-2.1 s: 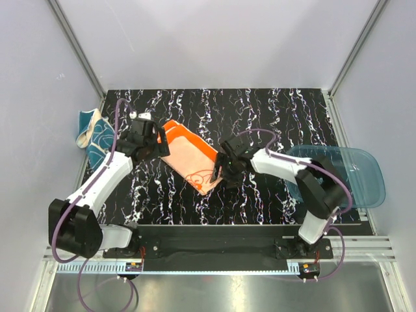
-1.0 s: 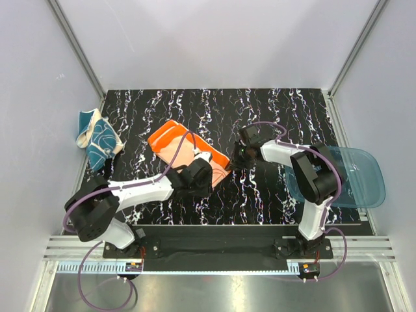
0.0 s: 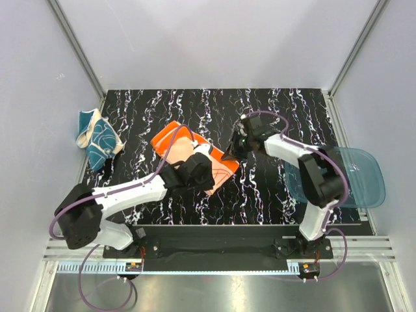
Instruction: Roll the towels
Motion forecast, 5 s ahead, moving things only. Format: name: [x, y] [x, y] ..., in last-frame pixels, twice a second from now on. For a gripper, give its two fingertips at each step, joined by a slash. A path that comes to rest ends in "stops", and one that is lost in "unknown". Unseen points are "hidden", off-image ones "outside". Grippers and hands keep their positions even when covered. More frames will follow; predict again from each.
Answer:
orange and peach towel: [194, 157] [198, 155] [202, 155] [202, 155] [202, 155] [203, 155] [207, 157] [206, 159] [201, 159] [198, 159] [197, 158]
robot's left gripper: [214, 183]/[214, 183] [213, 193]/[213, 193] [205, 192]/[213, 193] [210, 185]/[220, 190] [214, 186]/[225, 195] [217, 187]/[224, 192] [225, 189]/[226, 189] [227, 189]/[227, 189] [218, 187]/[218, 187] [213, 189]/[213, 188] [211, 187]/[211, 187]
robot's right gripper: [223, 159]/[223, 159] [230, 166]/[230, 166] [234, 165]/[234, 165] [247, 153]/[257, 157] [256, 168]/[266, 173] [256, 169]/[265, 173] [254, 170]/[262, 174] [245, 168]/[252, 172] [235, 169]/[239, 171] [227, 167]/[230, 169] [222, 165]/[224, 166]

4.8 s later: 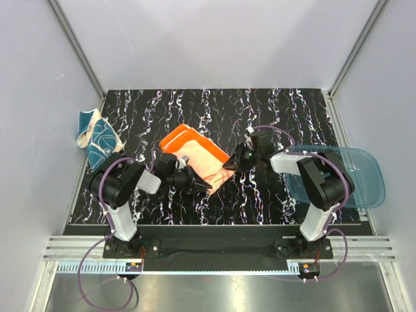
orange and peach towel: [197, 158] [197, 157] [197, 157] [196, 157] [196, 157] [196, 157] [196, 155] [196, 154] [203, 162] [208, 175] [205, 178]
robot's left gripper: [211, 187]/[212, 187] [209, 189]/[211, 184] [191, 180]/[200, 175] [208, 176]/[219, 181] [212, 178]/[222, 182] [211, 181]/[221, 186] [206, 180]/[216, 184] [208, 179]/[210, 180] [214, 188]/[217, 188] [222, 199]/[223, 198] [224, 200]/[225, 199]
robot's right gripper: [224, 166]/[226, 167] [221, 164]/[223, 165] [220, 164]/[222, 165] [220, 164]/[221, 165] [219, 164]/[220, 164] [219, 163]/[220, 164] [219, 163]/[219, 164] [220, 158]/[224, 159] [242, 142]/[255, 146] [244, 180]/[256, 186] [229, 186]/[240, 191]

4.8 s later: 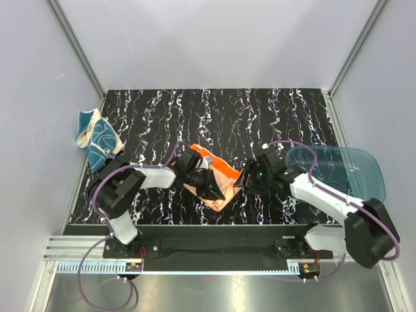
orange and peach towel: [206, 177] [204, 178] [203, 179] [200, 181] stops
robot's left gripper: [224, 200]/[225, 199] [223, 201]/[224, 200] [211, 194]/[223, 195] [210, 192]/[223, 198] [215, 202]/[221, 207] [219, 207]/[220, 207] [215, 206]/[216, 207] [214, 205]/[215, 205] [212, 205]/[213, 205] [205, 203]/[211, 200] [203, 188]/[214, 193]
robot's right gripper: [235, 185]/[247, 191] [231, 190]/[232, 191] [228, 190]/[229, 190] [227, 190]/[229, 191] [227, 190]/[229, 191] [226, 189]/[232, 189] [232, 159]/[246, 163] [227, 186]/[237, 192] [217, 185]/[224, 190] [215, 187]/[217, 189] [216, 188]/[218, 190]

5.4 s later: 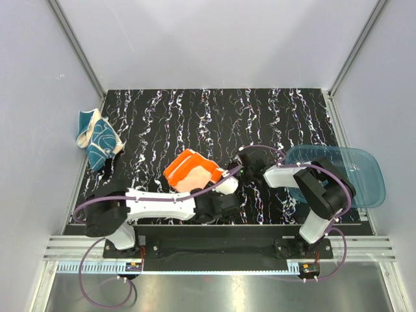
orange and peach towel: [198, 180] [198, 180] [198, 179] [200, 178] [207, 180] [210, 181] [208, 180] [207, 179] [209, 179] [211, 180] [213, 180]
robot's left gripper: [203, 199]/[212, 205] [205, 201]/[214, 208] [206, 201]/[214, 208] [208, 201]/[212, 204] [218, 200]/[222, 202] [219, 198]/[222, 198] [219, 197]/[221, 195] [218, 196]/[221, 193] [211, 191]/[219, 188] [217, 189]/[228, 198] [218, 198]/[228, 209]
robot's right gripper: [215, 188]/[218, 190] [215, 188]/[218, 190] [217, 188]/[219, 190] [218, 186]/[229, 191] [243, 161]/[260, 168] [236, 177]/[250, 184] [224, 186]/[236, 192] [220, 186]/[226, 189] [221, 187]/[224, 188] [225, 188]/[229, 190] [228, 189]/[231, 190]

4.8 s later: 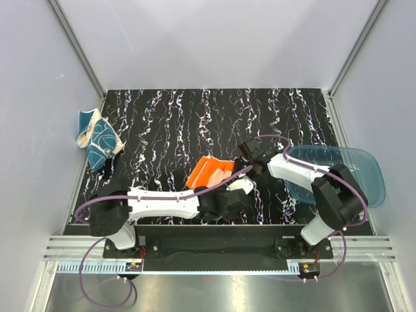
orange and peach towel: [213, 180] [213, 179] [214, 177] [219, 177] [227, 177] [234, 179] [233, 179] [231, 177] [230, 177] [229, 175] [228, 173]
robot's left gripper: [219, 198]/[230, 208] [217, 197]/[228, 208] [217, 194]/[224, 201] [218, 193]/[223, 198] [230, 194]/[235, 198] [228, 199]/[234, 203] [227, 198]/[231, 200] [226, 196]/[230, 194] [226, 196]/[229, 194] [222, 194]/[229, 192] [205, 172]/[216, 176]
robot's right gripper: [227, 189]/[230, 190] [227, 188]/[231, 190] [225, 186]/[229, 187] [223, 182]/[236, 186] [232, 168]/[252, 175] [248, 147]/[269, 155] [248, 163]/[265, 172] [237, 183]/[253, 192] [235, 182]/[245, 188] [235, 181]/[238, 184] [234, 180]/[237, 182]

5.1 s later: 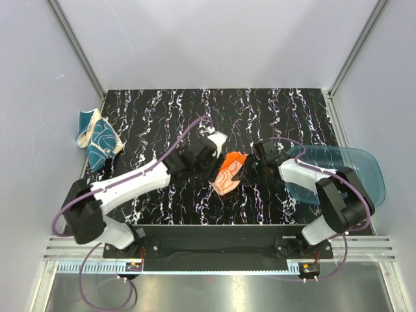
robot's left gripper: [206, 167]/[218, 174] [223, 180]/[232, 192] [228, 184]/[236, 197] [224, 178]/[232, 192] [221, 179]/[229, 192] [226, 183]/[229, 187] [231, 183]/[234, 188] [227, 183]/[230, 186] [228, 180]/[231, 181] [223, 180]/[225, 178] [219, 179]/[221, 176]
robot's right gripper: [234, 180]/[237, 182] [234, 180]/[236, 181] [234, 180]/[237, 182] [233, 179]/[236, 181] [233, 180]/[236, 181] [236, 178]/[250, 184] [251, 153]/[269, 161] [258, 148]/[278, 156] [248, 164]/[265, 172] [231, 169]/[246, 178] [221, 165]/[234, 172]

